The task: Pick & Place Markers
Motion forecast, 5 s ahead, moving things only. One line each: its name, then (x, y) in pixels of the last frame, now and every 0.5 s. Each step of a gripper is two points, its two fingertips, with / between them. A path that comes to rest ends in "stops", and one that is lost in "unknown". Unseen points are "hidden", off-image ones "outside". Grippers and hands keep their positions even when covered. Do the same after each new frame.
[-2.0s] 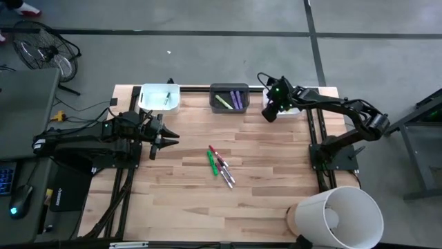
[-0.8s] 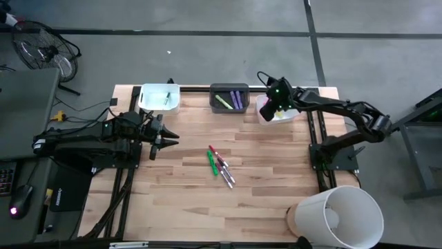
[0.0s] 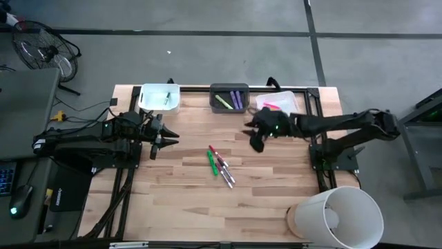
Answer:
red-capped pen: (218, 156) (218, 156) (218, 156) hidden (218, 155) (220, 154) (225, 151) (234, 147) (245, 143) (256, 140) (264, 138)
dark-capped pen: (226, 171) (226, 171) hidden (226, 171) (226, 171) (227, 171) (230, 169) (240, 164) (249, 161) (259, 159) (266, 157)
magenta-capped pen: (224, 176) (224, 176) hidden (224, 176) (224, 176) (226, 176) (229, 174) (239, 169) (247, 166) (256, 163) (263, 162)
robot's right gripper: (242, 130)/(244, 126) (226, 158)/(228, 153) (215, 165)/(216, 160) (208, 159)/(211, 155) (209, 159)/(212, 156) (210, 161)/(214, 158) (213, 164)/(216, 161) (213, 165)/(214, 163) (211, 163)/(212, 161) (213, 151)/(213, 149) (218, 127)/(218, 125)

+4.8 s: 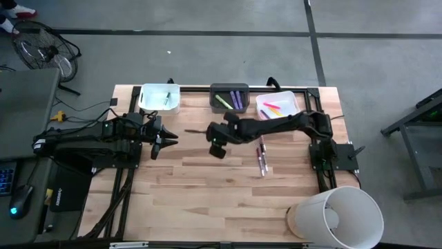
green marker: hidden hidden (233, 98) (234, 98) (234, 98) (232, 99) (229, 100) (226, 101) stops
robot's right gripper: (216, 136)/(217, 134) (220, 117)/(221, 115) (223, 96)/(225, 95) (226, 90)/(228, 89) (231, 96)/(232, 95) (228, 96)/(231, 94) (226, 91)/(230, 89) (229, 116)/(232, 113) (240, 134)/(244, 132) (256, 142)/(260, 139) (265, 144)/(270, 142)

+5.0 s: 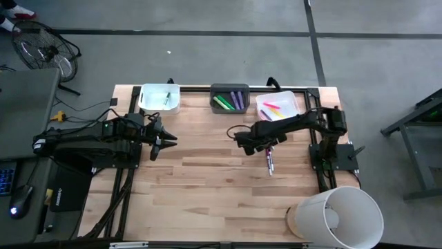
red-capped pen: (267, 136) (267, 136) hidden hidden hidden (262, 127) (251, 122) (245, 121) (238, 123) (231, 124) (224, 126)
robot's left gripper: (177, 139)/(177, 144) (177, 139)/(177, 144) (177, 140)/(176, 144) (176, 140)/(176, 144) (176, 140)/(176, 144) (176, 140)/(176, 144) (179, 137)/(178, 141) (189, 130)/(190, 135) (198, 125)/(199, 130) (204, 125)/(204, 130) (211, 120)/(211, 130)
robot's right gripper: (265, 144)/(270, 142) (269, 142)/(274, 141) (267, 142)/(271, 141) (269, 143)/(269, 142) (267, 142)/(267, 142) (263, 135)/(263, 135) (253, 129)/(253, 128) (246, 126)/(246, 126) (237, 128)/(238, 128) (225, 132)/(225, 131) (224, 130)/(225, 130)

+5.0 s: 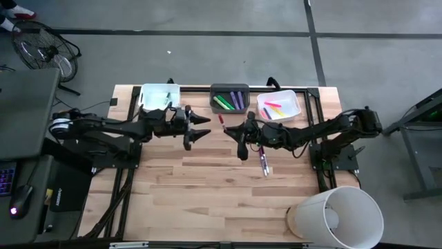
red-capped pen: (224, 126) (223, 126) (223, 126) (223, 126) (222, 126) (210, 120) (198, 114) (185, 108) hidden hidden hidden
robot's left gripper: (211, 120)/(211, 130) (227, 119)/(227, 129) (229, 122)/(229, 127) (229, 124)/(229, 126) (228, 125)/(229, 127) (219, 119)/(219, 121) (201, 116)/(202, 118) (189, 107)/(190, 108) (171, 96)/(173, 97) (167, 92)/(168, 92) (166, 94)/(168, 94)
robot's right gripper: (224, 130)/(225, 130) (224, 131)/(224, 131) (224, 132)/(224, 131) (224, 133)/(225, 132) (230, 132)/(232, 125) (238, 130)/(241, 124) stops

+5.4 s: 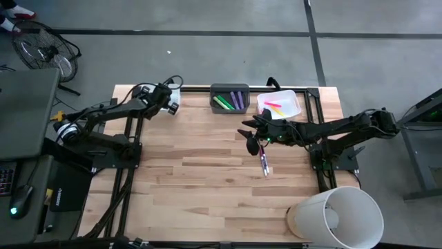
robot's left gripper: (164, 95)/(165, 96) (163, 94)/(165, 95) (162, 98)/(163, 99) (162, 98)/(164, 102) (160, 96)/(162, 102) (166, 88)/(170, 93) (179, 101)/(181, 107) (188, 131)/(187, 137) (188, 143)/(186, 150) stops
robot's right gripper: (237, 130)/(241, 124) (238, 130)/(241, 124) (237, 132)/(240, 126) (237, 135)/(240, 129) (237, 135)/(240, 129) (239, 136)/(242, 129) (239, 142)/(241, 136) (248, 143)/(251, 138) (260, 135)/(266, 132) (265, 156)/(271, 152) (267, 160)/(273, 157)

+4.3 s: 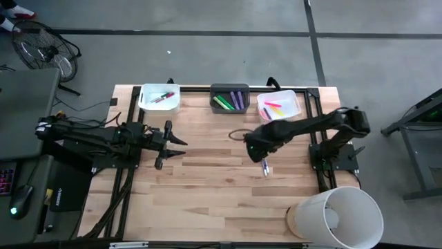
dark-capped pen: (265, 159) (265, 159) (265, 159) (265, 159) (269, 158) (268, 159) (267, 159) (267, 158) (264, 148) (247, 133) (232, 129)
robot's left gripper: (187, 145)/(186, 152) (187, 145)/(186, 153) (188, 146)/(186, 153) (188, 145)/(187, 153) (188, 145)/(187, 153) (188, 145)/(187, 153) (188, 145)/(187, 153) (188, 145)/(187, 153) (188, 144)/(187, 151) (192, 140)/(192, 147) (202, 136)/(202, 143)
robot's right gripper: (265, 150)/(271, 146) (265, 157)/(271, 154) (266, 162)/(272, 159) (265, 161)/(271, 157) (266, 162)/(272, 159) (267, 163)/(271, 161) (267, 163)/(269, 162) (268, 162)/(269, 162) (270, 154)/(270, 153) (249, 136)/(250, 136) (230, 129)/(230, 129)

